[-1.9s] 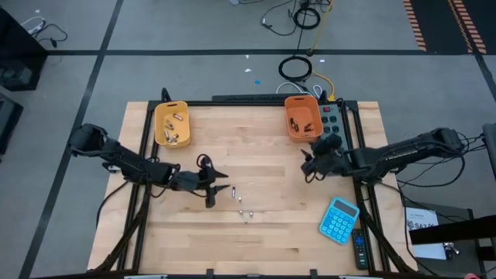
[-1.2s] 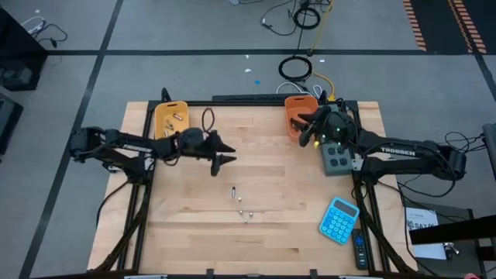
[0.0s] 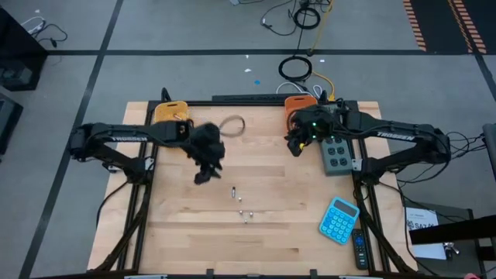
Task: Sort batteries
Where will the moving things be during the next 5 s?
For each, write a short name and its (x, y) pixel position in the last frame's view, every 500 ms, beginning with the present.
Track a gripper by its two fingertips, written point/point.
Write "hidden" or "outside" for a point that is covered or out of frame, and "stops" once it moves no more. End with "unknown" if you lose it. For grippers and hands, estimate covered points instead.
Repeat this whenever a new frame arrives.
robot's left gripper: (221, 169)/(220, 177) (234, 186)/(231, 194) (241, 194)/(237, 201) (242, 195)/(238, 202) (243, 197)/(239, 205) (243, 202)/(243, 203) (244, 172)/(244, 173) (203, 127)/(205, 128) (180, 126)/(186, 127) (195, 114)/(202, 120) (208, 129)/(211, 136)
robot's right gripper: (285, 137)/(288, 134) (285, 139)/(288, 135) (288, 138)/(291, 135) (288, 138)/(291, 135) (288, 138)/(291, 135) (289, 139)/(292, 135) (289, 137)/(293, 133) (289, 135)/(292, 131) (286, 133)/(289, 129) (280, 174)/(281, 169) (249, 199)/(252, 195)

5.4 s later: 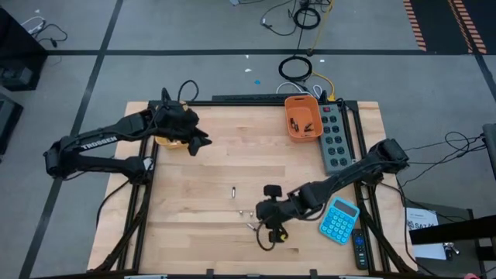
silver battery: (251, 214) hidden hidden hidden hidden hidden hidden hidden hidden (301, 133) (301, 133)
robot's left gripper: (208, 136)/(212, 142) (208, 138)/(213, 144) (208, 139)/(213, 145) (208, 139)/(213, 145) (208, 139)/(213, 145) (209, 141)/(213, 147) (209, 142)/(213, 148) (209, 141)/(213, 147) (212, 160)/(213, 168) (215, 168)/(215, 174) (215, 168)/(215, 174)
robot's right gripper: (258, 220)/(258, 213) (253, 222)/(254, 209) (248, 220)/(249, 209) (249, 216)/(250, 208) (249, 218)/(249, 214) (254, 204)/(254, 203) (279, 154)/(280, 153) (299, 122)/(301, 120) (291, 123)/(297, 119) (290, 140)/(294, 136) (305, 141)/(310, 137)

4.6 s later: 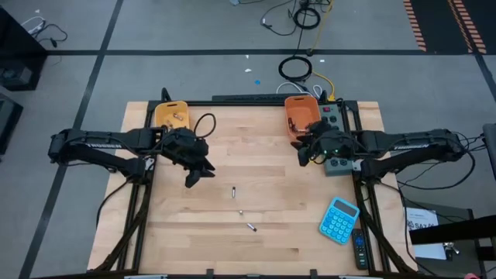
robot's left gripper: (215, 169)/(215, 175) (215, 168)/(215, 174) (217, 161)/(219, 165) (217, 156)/(219, 161) (217, 157)/(219, 162) (217, 156)/(219, 161) (217, 157)/(219, 162) (217, 158)/(219, 163) stops
robot's right gripper: (291, 141)/(296, 137) (305, 141)/(310, 137) (303, 141)/(306, 136) (298, 125)/(300, 119) (299, 129)/(299, 123) (299, 133)/(298, 127) (300, 132)/(297, 128) (298, 135)/(295, 131) (302, 136)/(299, 131) (298, 134)/(298, 133) (296, 128)/(295, 127)

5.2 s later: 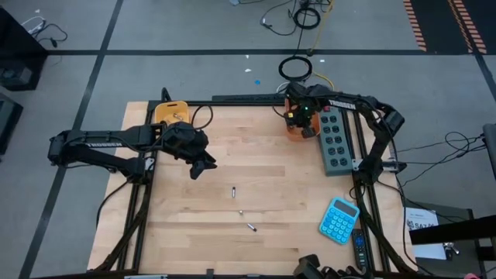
silver battery: hidden (269, 135) (247, 143) (243, 148) (242, 149) (241, 151) hidden hidden hidden (183, 137) (184, 137)
robot's left gripper: (216, 161)/(217, 166) (224, 142)/(226, 149) (236, 141)/(238, 151) (242, 141)/(244, 150) (243, 144)/(245, 148) (241, 148)/(241, 150) (195, 125)/(197, 127) (176, 127)/(186, 131) (205, 133)/(210, 144) (221, 169)/(226, 182) (225, 189)/(235, 195)
robot's right gripper: (297, 126)/(296, 125) (275, 135)/(274, 134) (253, 145)/(253, 144) (247, 150)/(246, 149) (243, 150)/(243, 149) (242, 153)/(242, 146) (250, 152)/(252, 141) (250, 155)/(251, 145) (270, 192)/(264, 182) (268, 201)/(261, 190) (275, 193)/(271, 181)

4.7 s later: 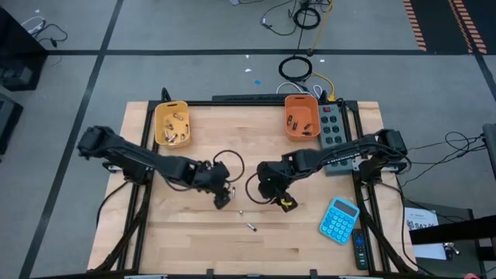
robot's left gripper: (224, 180)/(230, 191) (226, 191)/(237, 196) (225, 190)/(236, 194) (218, 189)/(225, 193) (217, 186)/(221, 189) (224, 185)/(230, 194) (224, 186)/(229, 196) (226, 190)/(226, 191) (222, 187)/(222, 188) (198, 144)/(199, 145) (174, 137)/(175, 138)
robot's right gripper: (270, 203)/(264, 192) (277, 193)/(274, 181) (281, 186)/(279, 176) (281, 184)/(279, 177) (279, 184)/(278, 177) (277, 185)/(276, 177) (278, 185)/(276, 177) (278, 185)/(276, 177) (278, 184)/(276, 176) (273, 177)/(272, 170) (267, 178)/(266, 170)

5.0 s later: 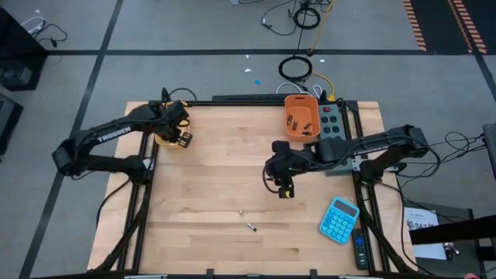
robot's left gripper: (174, 137)/(175, 138) (174, 134)/(179, 137) (201, 148)/(204, 152) (218, 178)/(221, 182) (235, 209)/(239, 219) (243, 204)/(246, 217) (243, 207)/(245, 216) (232, 194)/(233, 196) (187, 142)/(190, 144) (165, 125)/(169, 127) (201, 136)/(206, 145)
robot's right gripper: (267, 178)/(266, 170) (265, 181)/(264, 173) (268, 211)/(265, 203) (258, 218)/(254, 207) (265, 203)/(263, 194) (273, 199)/(272, 190) (274, 199)/(273, 190) (274, 198)/(273, 190) (272, 192)/(271, 183) (266, 187)/(266, 179) (274, 184)/(273, 175)

